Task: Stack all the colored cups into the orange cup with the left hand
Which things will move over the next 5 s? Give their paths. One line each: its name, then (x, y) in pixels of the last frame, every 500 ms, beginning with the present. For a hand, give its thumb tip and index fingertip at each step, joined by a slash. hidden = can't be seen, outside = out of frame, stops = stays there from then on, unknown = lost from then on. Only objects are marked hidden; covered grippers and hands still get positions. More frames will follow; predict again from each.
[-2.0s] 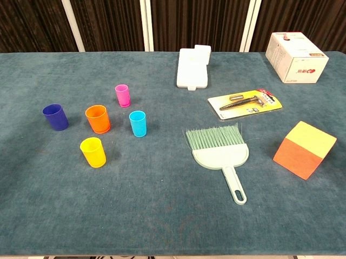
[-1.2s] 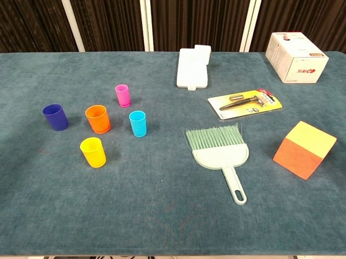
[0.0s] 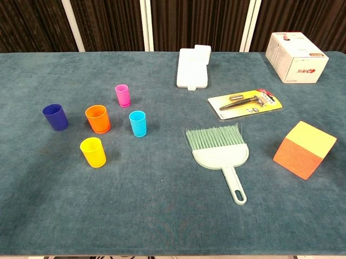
dark blue cup: (56, 117) (56, 117) (56, 117) (56, 117) (56, 117) (55, 118) (63, 107) (75, 92) (85, 97) (92, 103) (96, 114)
left robot hand: outside (6, 91)/(32, 52) (34, 111)/(55, 78) (43, 121)/(62, 93) (47, 125)/(62, 104) (50, 122)/(62, 108) (58, 110)/(69, 97) (71, 95)/(81, 81) (81, 100)/(91, 86) (88, 106)/(99, 93) (88, 107)/(107, 87)

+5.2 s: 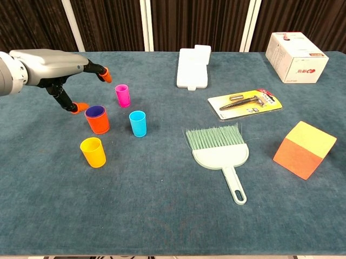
yellow cup: (93, 152) (93, 152) (93, 152) (93, 152) (93, 152) (92, 152) (92, 146) (101, 122) (93, 104) (86, 97) (93, 102)
left robot hand: (88, 106)/(110, 81) (74, 122)/(103, 92) (74, 142)/(102, 112) (79, 156)/(104, 129) (84, 157)/(105, 138) (86, 155)/(102, 140) (86, 147)/(100, 135) (94, 122)/(108, 111) (87, 103)/(99, 92) (82, 95)/(92, 85) (89, 101)/(100, 92)

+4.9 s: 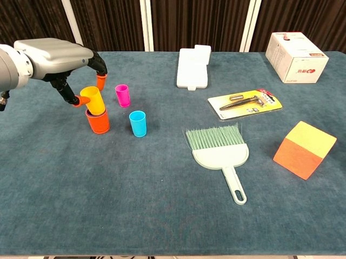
yellow cup: (93, 101) (94, 109) (97, 118) stops
light blue cup: (138, 124) (138, 124) (138, 124) (138, 124) (138, 124) (138, 124) (138, 124) (137, 124) (133, 98) (105, 89) (96, 97)
left robot hand: (89, 100)/(100, 91) (88, 104)/(103, 90) (93, 107)/(117, 84) (111, 116)/(136, 88) (133, 128)/(154, 102) (135, 131)/(150, 113) (133, 130)/(146, 114) (133, 128)/(143, 115) (130, 101)/(139, 89) (101, 92)/(111, 80) (91, 100)/(101, 89)

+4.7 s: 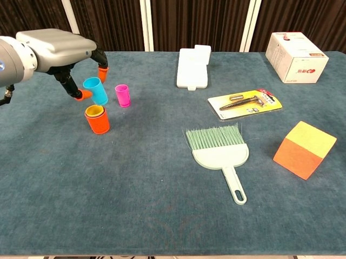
light blue cup: (96, 91) (96, 102) (97, 111) (97, 117) stops
pink cup: (123, 96) (123, 96) (123, 96) (123, 96) (123, 96) (123, 96) (123, 96) (122, 96) (121, 93) (122, 78) (86, 65)
left robot hand: (91, 94)/(101, 83) (91, 104)/(102, 92) (89, 106)/(108, 85) (95, 98)/(115, 73) (107, 85)/(122, 65) (114, 90)/(126, 76) (118, 96)/(127, 85) (121, 97)/(127, 89) (121, 94)/(126, 87) (121, 78)/(127, 71) (84, 65)/(92, 58)

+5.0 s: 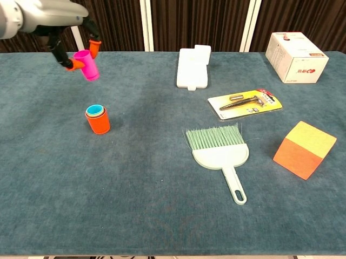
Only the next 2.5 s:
pink cup: (86, 65) (78, 81) (83, 90) (89, 96) (94, 109) (97, 117)
left robot hand: (84, 65)/(92, 58) (75, 80)/(85, 73) (79, 90)/(89, 83) (86, 96)/(95, 89) (88, 99)/(101, 91) (83, 89)/(103, 72)

